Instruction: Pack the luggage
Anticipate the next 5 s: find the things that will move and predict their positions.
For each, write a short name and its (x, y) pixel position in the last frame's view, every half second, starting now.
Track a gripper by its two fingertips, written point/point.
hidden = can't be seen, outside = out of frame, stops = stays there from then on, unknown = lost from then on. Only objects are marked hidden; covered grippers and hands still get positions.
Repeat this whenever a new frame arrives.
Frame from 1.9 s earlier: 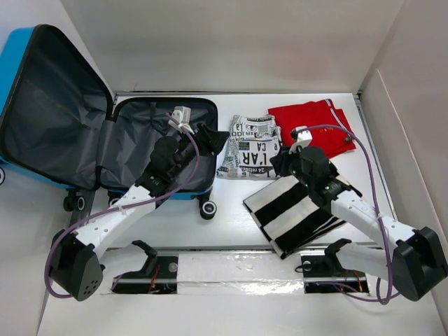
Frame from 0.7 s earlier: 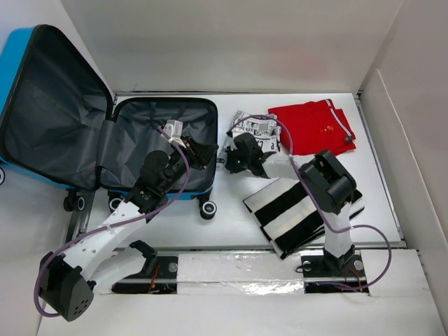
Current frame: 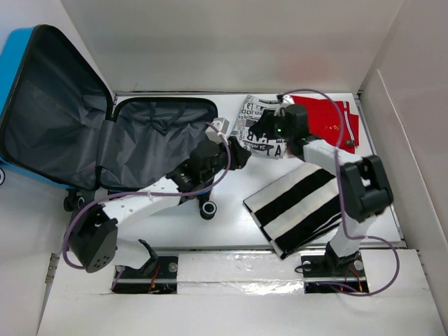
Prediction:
newspaper-print garment: (259, 128) (259, 128) (259, 128) (259, 128) (258, 126) (257, 123) (235, 126) (189, 137) (175, 152) stops
robot's left gripper: (240, 151)/(248, 151) (251, 149)/(253, 148) (252, 155)/(264, 144) (251, 154)/(260, 142) (249, 147)/(251, 144) (246, 136)/(249, 135) (227, 105)/(231, 104) (160, 138)/(163, 136) (134, 160)/(144, 152) (180, 112)/(182, 111) (240, 142)/(242, 142)
robot's right gripper: (250, 129)/(259, 129) (291, 133)/(294, 133) (295, 134)/(307, 133) (293, 137)/(305, 135) (293, 138)/(303, 136) (294, 138)/(304, 136) (296, 138)/(307, 137) (295, 139)/(306, 137) (297, 140)/(301, 139) (292, 145)/(303, 146) (289, 118)/(304, 120)

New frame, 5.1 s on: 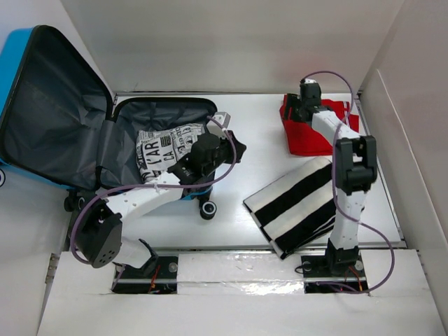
folded red garment: (321, 125) (311, 128) (297, 132) (297, 132) (297, 132) (297, 132) (290, 130) (259, 125) (199, 129) (175, 145) (170, 146)
robot's left gripper: (242, 145)/(245, 145) (236, 144)/(241, 145) (243, 142)/(245, 142) (262, 139)/(264, 139) (262, 141)/(282, 140) (265, 142)/(283, 139) (270, 137)/(273, 137) (242, 109)/(245, 108) (168, 133)/(171, 131) (143, 155)/(145, 153) (127, 153)/(139, 139)
robot's right gripper: (286, 116)/(301, 118) (288, 123)/(288, 123) (260, 138)/(276, 137) (312, 131)/(312, 131) (309, 129)/(317, 131) (301, 130)/(309, 131) (301, 129)/(310, 129) (299, 133)/(307, 133) (297, 133)/(305, 133) (292, 135)/(299, 135) (292, 136)/(295, 136)

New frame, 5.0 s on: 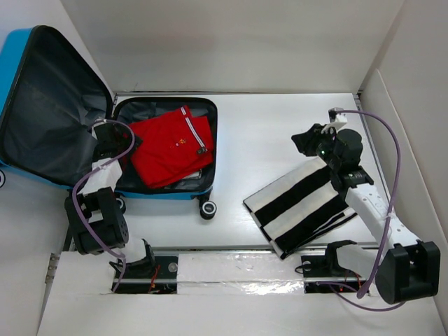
black and white striped garment: (303, 206) (303, 206) (303, 206) (303, 206) (302, 206) (298, 207) (272, 183) (224, 135) (179, 141) (167, 144) (165, 144)
robot's left gripper: (127, 153)/(139, 139) (178, 110)/(181, 109) (256, 156)/(270, 163) (280, 167)/(292, 178) (287, 174)/(294, 184) (292, 185)/(293, 186) (260, 150)/(262, 151) (199, 112)/(200, 111) (142, 128)/(144, 127) (129, 134)/(130, 132) (110, 132)/(115, 128)
robot's right gripper: (292, 136)/(295, 136) (291, 143)/(291, 143) (324, 152)/(329, 155) (321, 132)/(329, 135) (314, 137)/(322, 140) (312, 137)/(320, 140) (311, 139)/(319, 142) (314, 139)/(323, 142) (313, 139)/(322, 141) (308, 141)/(316, 143) (307, 143)/(307, 143)

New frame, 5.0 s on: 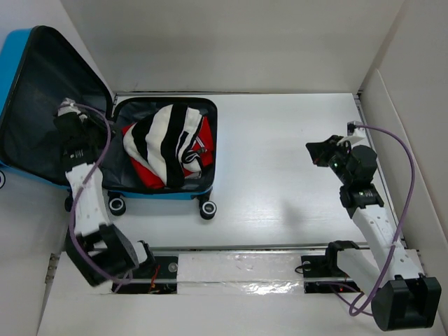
blue hard-shell suitcase: (102, 127) (102, 127) (101, 127) (101, 126) (103, 124) (103, 121) (104, 122) (102, 126) (102, 125) (109, 121) (136, 123)
robot's left gripper: (110, 132)/(115, 127) (55, 168)/(57, 162) (44, 201)/(48, 182) (34, 189)/(39, 174) (47, 179)/(52, 168) (39, 173)/(45, 162) (63, 164)/(64, 161) (65, 180)/(80, 156) (45, 180)/(54, 159) (56, 157)/(58, 154) (109, 147)/(114, 146)
robot's right gripper: (307, 143)/(307, 143) (303, 143)/(306, 143) (294, 147)/(299, 146) (288, 149)/(293, 149) (286, 150)/(291, 149) (286, 150)/(291, 149) (285, 149)/(291, 149) (282, 151)/(288, 150) stops

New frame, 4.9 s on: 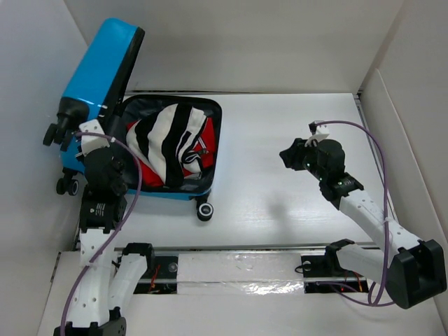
blue hard-shell suitcase: (133, 123) (146, 127) (155, 136) (161, 142) (163, 143) (164, 142) (179, 148) (199, 160) (213, 158) (234, 151) (246, 150)
robot's left gripper: (96, 151)/(100, 149) (175, 157)/(190, 164) (204, 186)/(204, 201) (197, 112)/(202, 121) (116, 94)/(125, 86) (90, 114)/(98, 107) (111, 134)/(117, 127) (140, 150)/(145, 142) (141, 157)/(145, 149) (177, 180)/(189, 172) (166, 139)/(180, 127)
robot's right gripper: (280, 152)/(287, 152) (281, 152)/(289, 151) (285, 151)/(288, 150) (285, 151)/(285, 151) (276, 153)/(276, 153) (268, 157)/(268, 157) (275, 151)/(275, 151) (276, 152)/(282, 152) (266, 137)/(271, 137) (221, 94)/(233, 91) (301, 115)/(301, 115)

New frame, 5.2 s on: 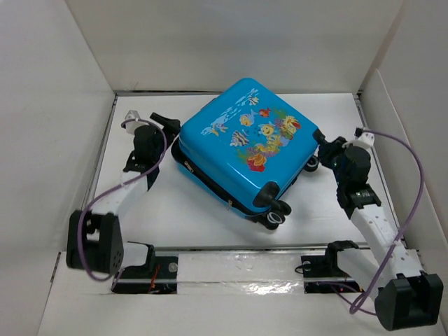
blue hard-shell suitcase: (246, 150) (238, 146) (224, 134) (222, 140) (224, 141) (244, 141) (246, 138) (234, 134) (232, 138) stops
robot's left gripper: (165, 135)/(177, 121) (166, 132)/(174, 118) (158, 159)/(164, 148) (166, 177)/(172, 171) (172, 179)/(178, 174) (203, 186)/(212, 182) (212, 185)/(221, 181) (226, 192)/(237, 189) (232, 203)/(253, 206) (220, 182)/(223, 182) (216, 205)/(220, 205)
robot's right gripper: (320, 143)/(323, 145) (305, 152)/(320, 162) (276, 122)/(291, 125) (247, 100)/(262, 98) (261, 104)/(271, 102) (302, 129)/(314, 130) (304, 119)/(320, 124) (287, 102)/(302, 103) (288, 107)/(304, 107) (293, 138)/(293, 138) (259, 194)/(266, 188)

